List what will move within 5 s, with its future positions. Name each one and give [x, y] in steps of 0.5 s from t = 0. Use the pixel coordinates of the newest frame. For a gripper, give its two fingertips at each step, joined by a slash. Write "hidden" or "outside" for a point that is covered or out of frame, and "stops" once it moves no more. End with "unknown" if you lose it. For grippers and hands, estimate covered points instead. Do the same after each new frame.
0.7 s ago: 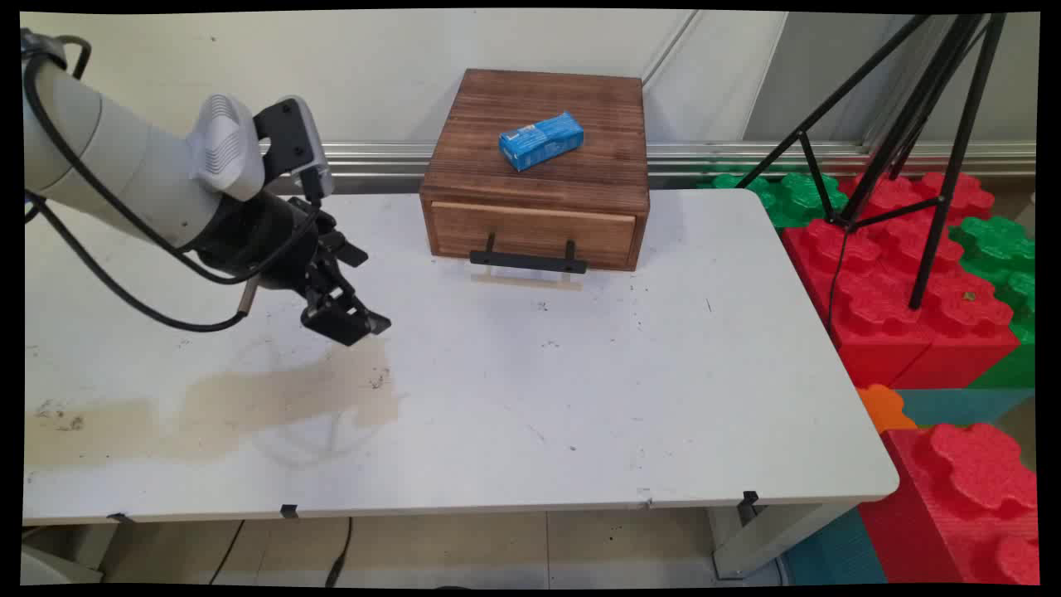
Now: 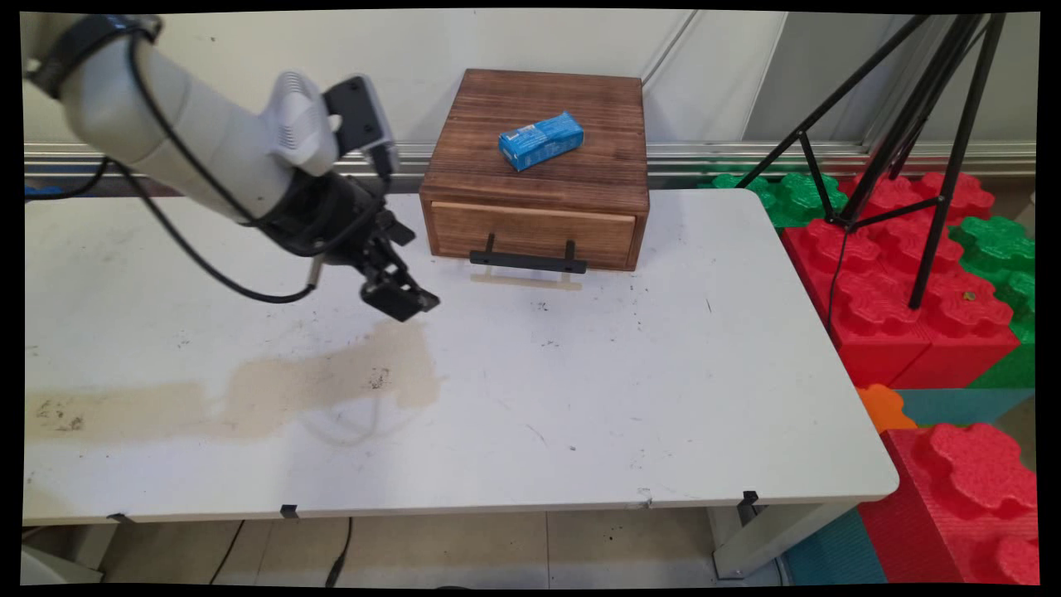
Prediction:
wooden drawer with black handle: [537, 176] [537, 176] [537, 176] [537, 176] [537, 176] [537, 176] [537, 176] [536, 182] [535, 193] [535, 208] [533, 225]
black robot gripper: [413, 235]/[438, 300] [447, 233]/[470, 293] [482, 230]/[503, 285] [505, 233]/[523, 284] [520, 240]/[535, 288] [525, 250]/[539, 299] [527, 258]/[540, 307] [528, 268]/[542, 318] [529, 282]/[544, 332] [527, 301]/[542, 353] [523, 322]/[537, 376]

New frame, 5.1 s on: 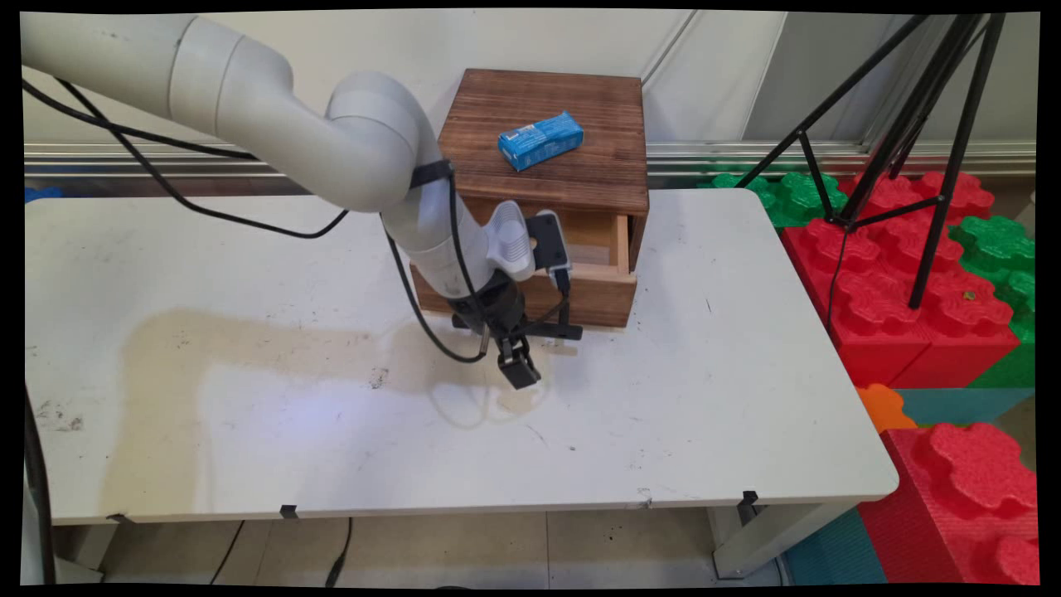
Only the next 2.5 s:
wooden drawer with black handle: [532, 227] [531, 244] [530, 258] [528, 272] [527, 288] [526, 298]
black robot gripper: [522, 325]/[535, 380] [514, 345]/[525, 403] [510, 365]/[521, 425] [507, 385]/[518, 447] [505, 404]/[516, 470] [504, 418]/[514, 486]

